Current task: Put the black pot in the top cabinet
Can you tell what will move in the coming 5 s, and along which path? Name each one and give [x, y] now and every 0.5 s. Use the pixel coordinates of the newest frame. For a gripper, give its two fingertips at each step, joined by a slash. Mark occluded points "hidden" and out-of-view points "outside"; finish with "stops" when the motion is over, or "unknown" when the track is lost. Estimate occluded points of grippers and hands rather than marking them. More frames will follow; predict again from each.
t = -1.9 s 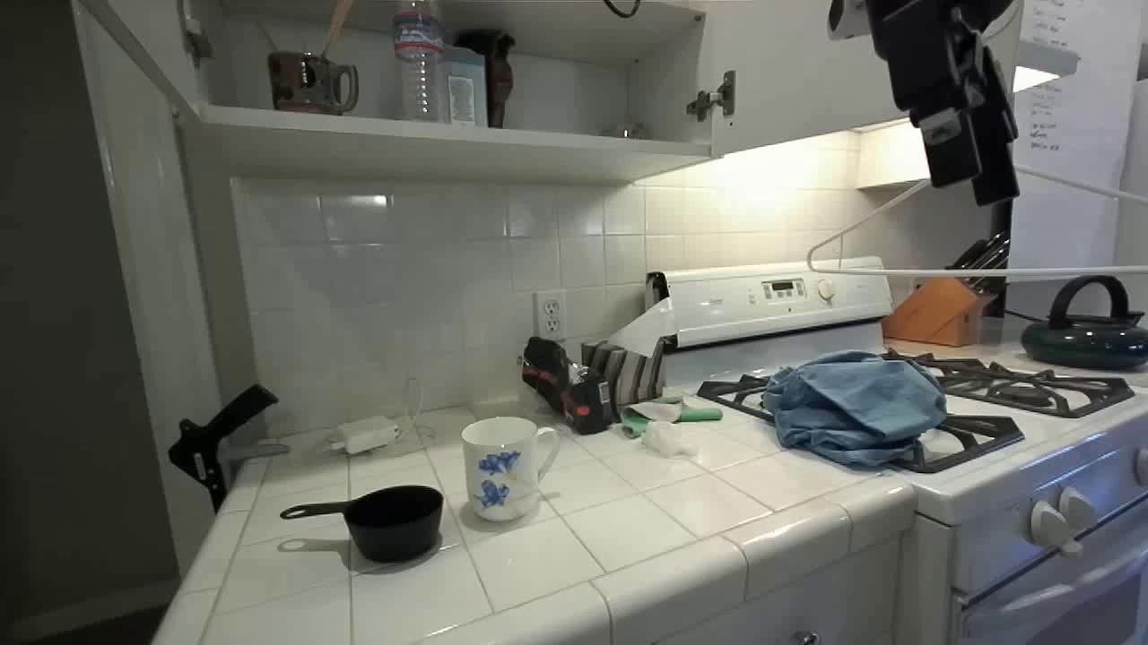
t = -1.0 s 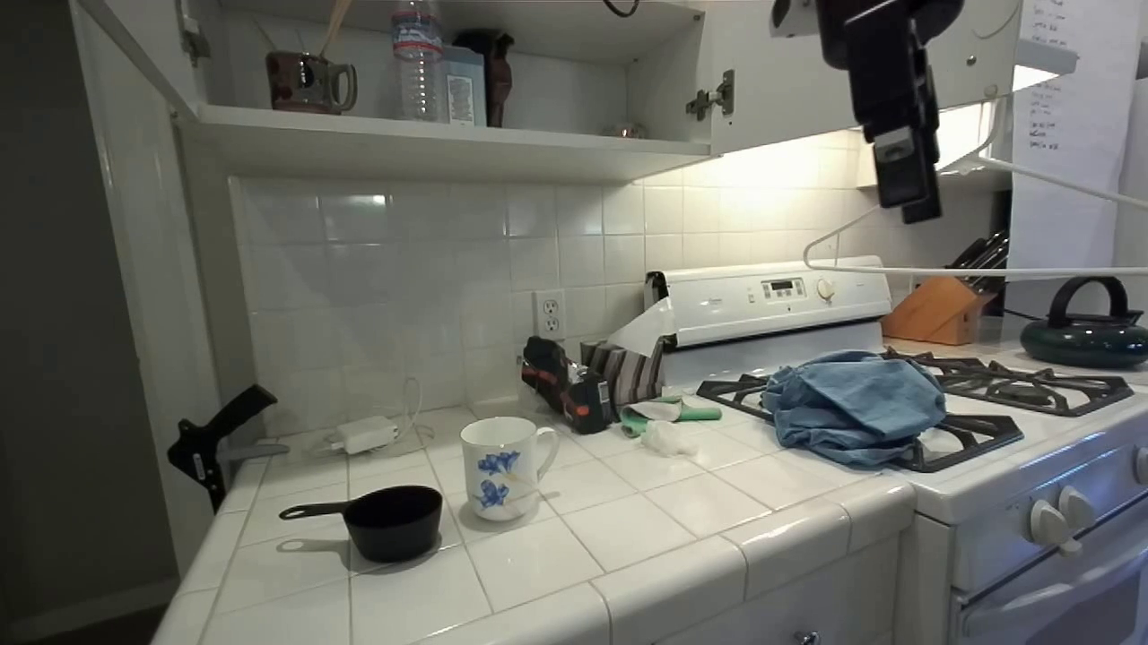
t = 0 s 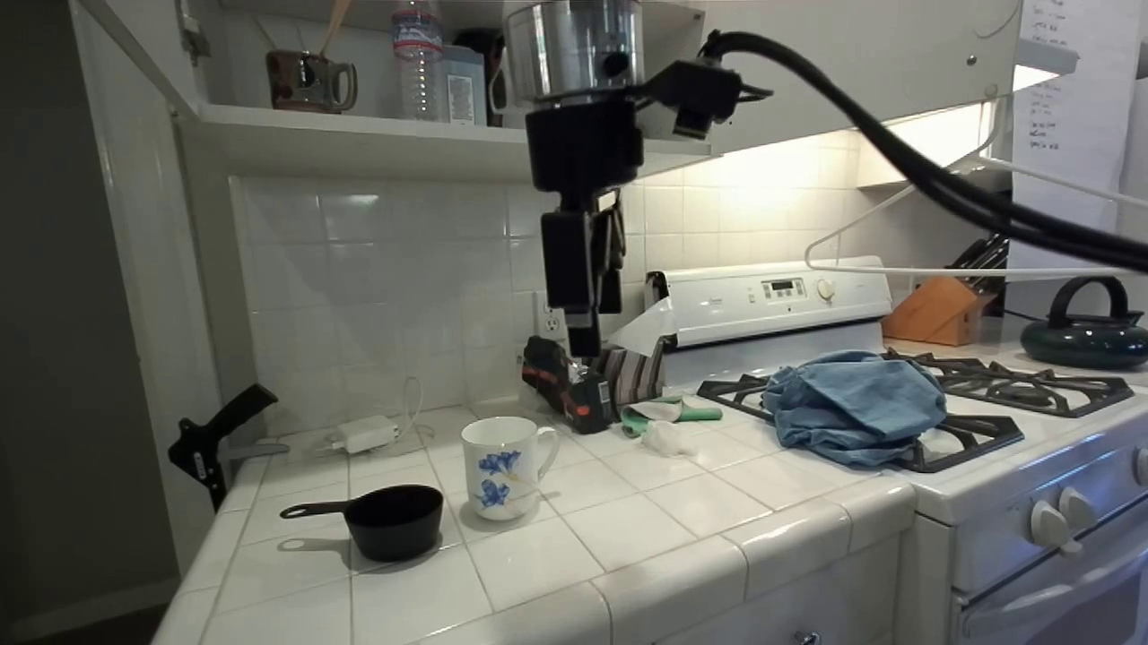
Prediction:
gripper: [612, 312]/[590, 352] [515, 320]/[491, 371] [487, 325]/[459, 377] [458, 343]/[431, 398] [379, 395]/[359, 453] [367, 427]/[357, 474] [370, 458]/[365, 498] [382, 467]/[374, 503] [388, 468]/[380, 501] [392, 485]/[384, 511] [390, 501]/[389, 505]

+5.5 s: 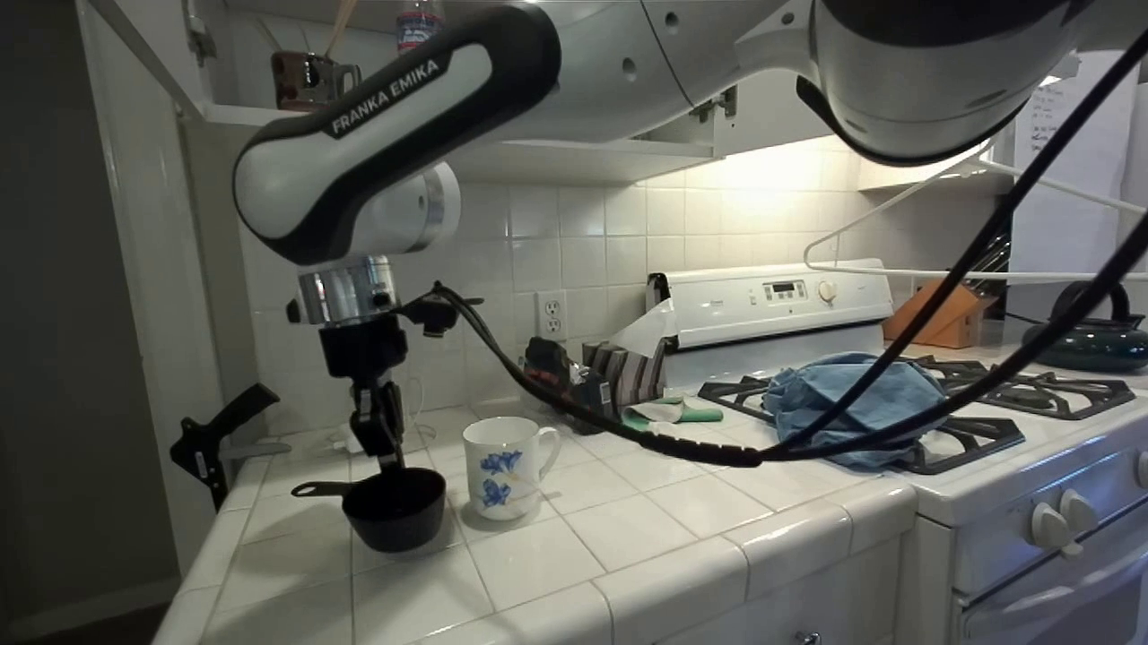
small black pot: [387, 507] [454, 415] [543, 327] [662, 223] [694, 153] [644, 121] [594, 88] [571, 71] [566, 64] [561, 83] [555, 101]
gripper: [398, 481]/[397, 482] [449, 382]/[449, 382] [540, 314]/[539, 315] [679, 200]/[679, 200] [744, 136]/[743, 136] [713, 122]/[711, 122] [632, 82]/[630, 82] [614, 46]/[612, 46] [603, 60]/[601, 60] [599, 72]/[597, 72] [583, 102]/[581, 102]

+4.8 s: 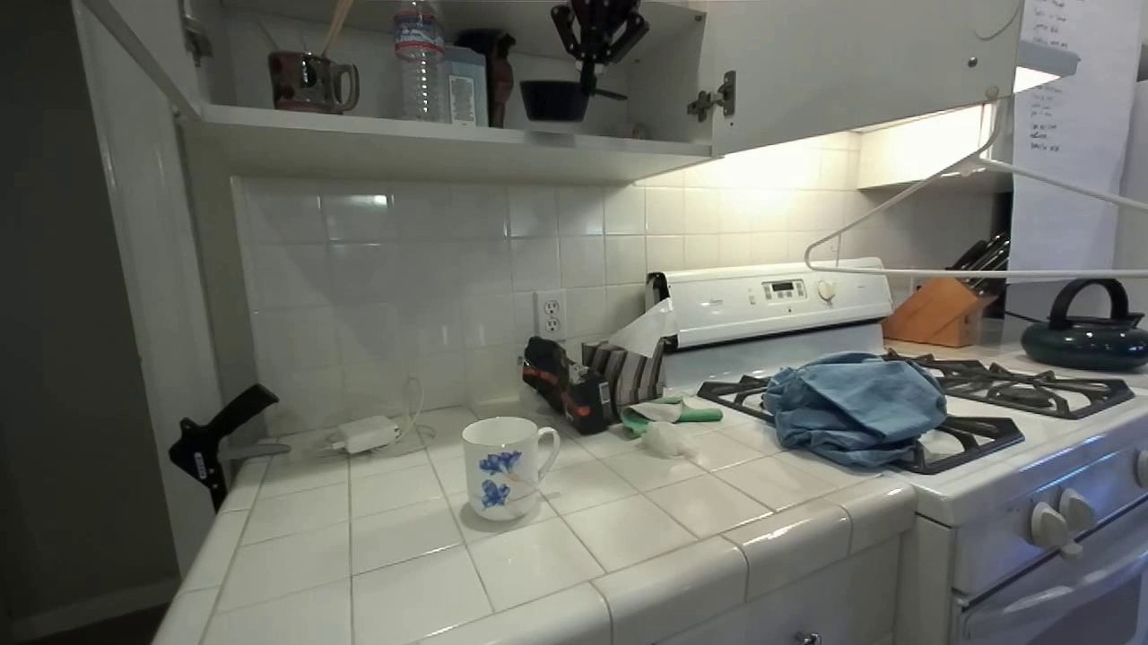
small black pot: [558, 100] [551, 99] [544, 110] [539, 111] stops
gripper: [590, 96]/[588, 95] [578, 96]/[576, 96] [569, 109]/[568, 109] [556, 109]/[554, 108] [554, 109]/[553, 108] [545, 101]/[544, 100] [547, 111]/[543, 109] [558, 110]/[533, 97] [605, 50]/[560, 31] outside outside

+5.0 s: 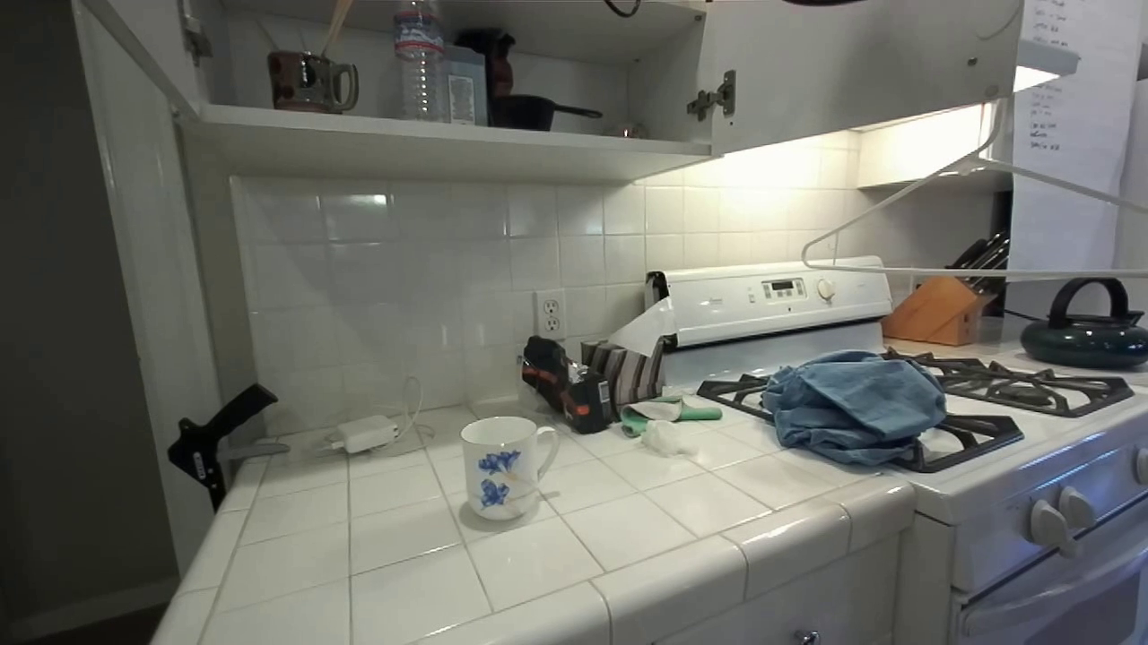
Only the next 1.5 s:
gripper: outside [802, 0]/[716, 8] [758, 12]/[677, 17] [795, 2]/outside

